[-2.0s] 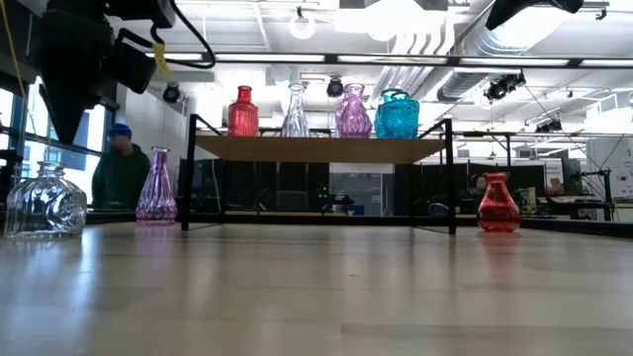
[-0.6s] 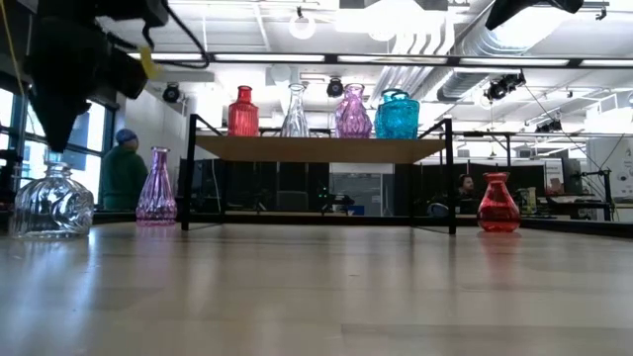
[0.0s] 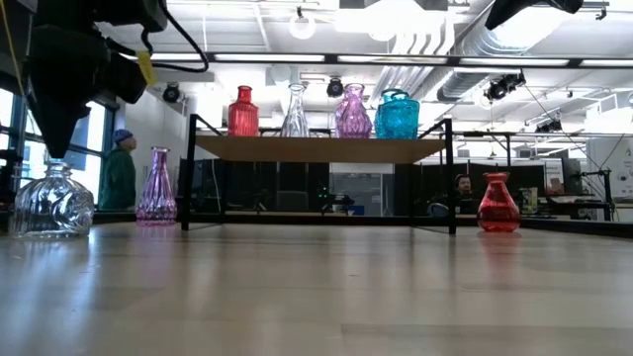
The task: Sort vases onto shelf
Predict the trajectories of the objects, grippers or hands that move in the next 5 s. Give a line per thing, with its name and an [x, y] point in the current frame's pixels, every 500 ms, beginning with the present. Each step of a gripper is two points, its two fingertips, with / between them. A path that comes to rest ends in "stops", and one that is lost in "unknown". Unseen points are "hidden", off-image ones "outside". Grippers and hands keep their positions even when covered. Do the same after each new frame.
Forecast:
squat clear glass vase: [53, 203] [53, 203] [55, 203] [74, 191] [184, 95] [254, 31] [295, 26] [300, 50] [296, 81] [293, 104] [290, 116]
robot's left gripper: [58, 157]/[59, 152] [61, 164]/[62, 160] [61, 172]/[62, 171] [76, 155]/[76, 155] [171, 64]/[171, 64] [235, 10]/[235, 10] [278, 1]/[279, 1] [293, 40]/[293, 40] [285, 69]/[285, 69] [279, 82]/[279, 81] [280, 93]/[280, 93]

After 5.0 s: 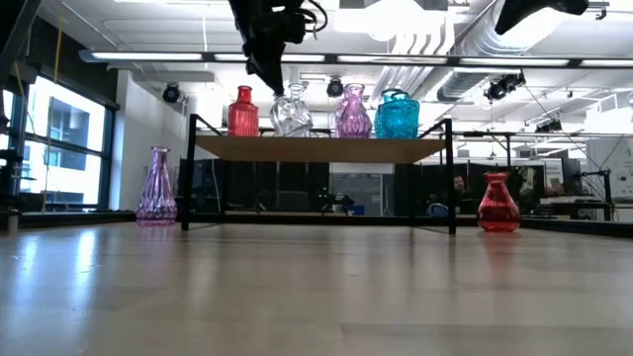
squat clear glass vase: [290, 116] [282, 117] [274, 118] [266, 119] [266, 119] [266, 119] [270, 119] [275, 120] [280, 120] [288, 121] [292, 121]
robot's left gripper: [280, 93]/[280, 93] [281, 96]/[282, 96] [281, 97]/[282, 95] [272, 93]/[273, 91] [250, 93]/[251, 91] [253, 96]/[253, 95] [261, 101]/[262, 101] [264, 102]/[265, 102] [267, 102]/[268, 102] [273, 113]/[274, 113] [270, 113]/[271, 113]

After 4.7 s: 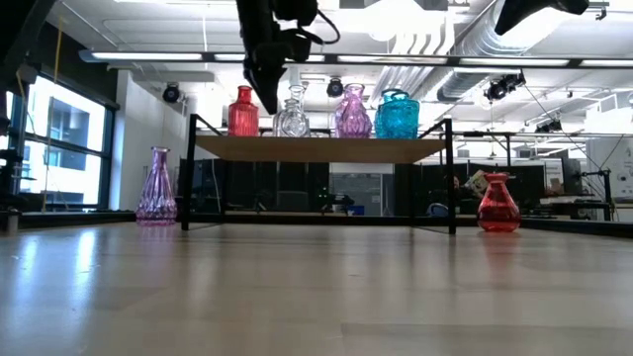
robot's left gripper: [273, 113]/[273, 112] [264, 103]/[265, 103] [236, 75]/[237, 73] [209, 59]/[210, 58] [188, 58]/[189, 55] [132, 32]/[131, 27] [8, 7]/outside outside outside outside outside
robot's right gripper: [496, 35]/[496, 35] [496, 35]/[496, 35] [492, 40]/[492, 40] [510, 53]/[510, 53] [514, 56]/[514, 56] [516, 54]/[516, 54] [518, 46]/[518, 46] [506, 49]/[506, 49] [513, 42]/[513, 42] [521, 28]/[521, 28] [510, 21]/[510, 21]

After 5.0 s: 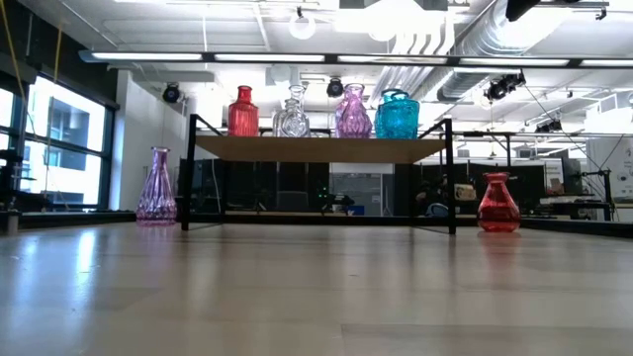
teal diamond-pattern vase: hidden hidden hidden hidden hidden [34, 45] [168, 25] [235, 37] [278, 51] [305, 68] [318, 74]
robot's left gripper: outside outside outside outside outside outside outside [210, 11]/[210, 10] [257, 18]/[258, 17] [271, 47]/[272, 46] [276, 46]/[277, 45]
robot's right gripper: [510, 21]/[510, 21] [506, 17]/[506, 17] [508, 17]/[508, 17] [514, 13]/[515, 13] outside/[508, 20] outside outside outside outside outside/[301, 21] [282, 23]/[292, 50]

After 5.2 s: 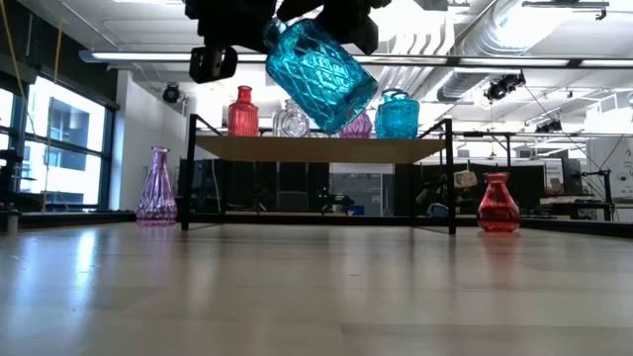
teal diamond-pattern vase: [318, 74] [315, 79] [311, 82] [318, 75] [322, 76] [321, 82] [319, 83] [318, 84] [343, 82] [369, 80] [396, 29]
robot's left gripper: [279, 42]/[280, 41] [282, 40]/[282, 39] [283, 42]/[284, 41] [285, 41]/[286, 40] [292, 36]/[293, 35] [291, 41]/[294, 31] [291, 41]/[295, 26] [291, 46]/[295, 31] [296, 31]/[300, 15] [302, 21]/[305, 5] [313, 15]/outside
robot's right gripper: [283, 23]/[293, 51] [275, 41]/[285, 65] [277, 44]/[281, 53] [272, 36]/[281, 55] [276, 43]/[283, 57] [277, 45]/[284, 58] [282, 51]/[288, 63] [284, 49]/[291, 61] [309, 83]/[315, 93] [318, 60]/[324, 71] outside/[368, 2]

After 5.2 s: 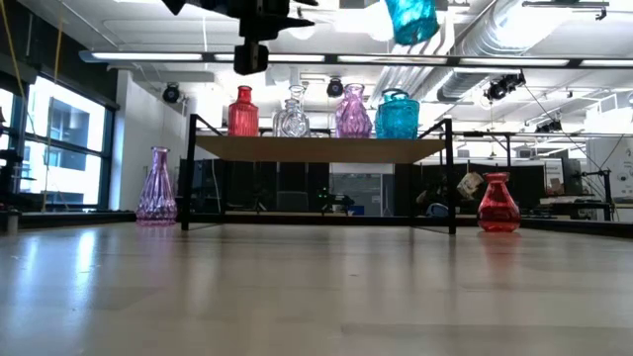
teal diamond-pattern vase: [409, 9] [460, 2] [464, 20] [431, 65] [415, 94] [414, 102] [414, 105] [415, 107] stops
robot's left gripper: [313, 18]/[315, 3] [313, 37]/[315, 24] [311, 48]/[314, 37] stops
robot's right gripper: outside outside outside [420, 37]/[423, 42] [401, 64]/[405, 68] [402, 72]/[407, 76] [404, 69]/[408, 74] [405, 76]/[410, 81] [397, 80]/[402, 85] [400, 84]/[406, 89] [399, 84]/[406, 89]

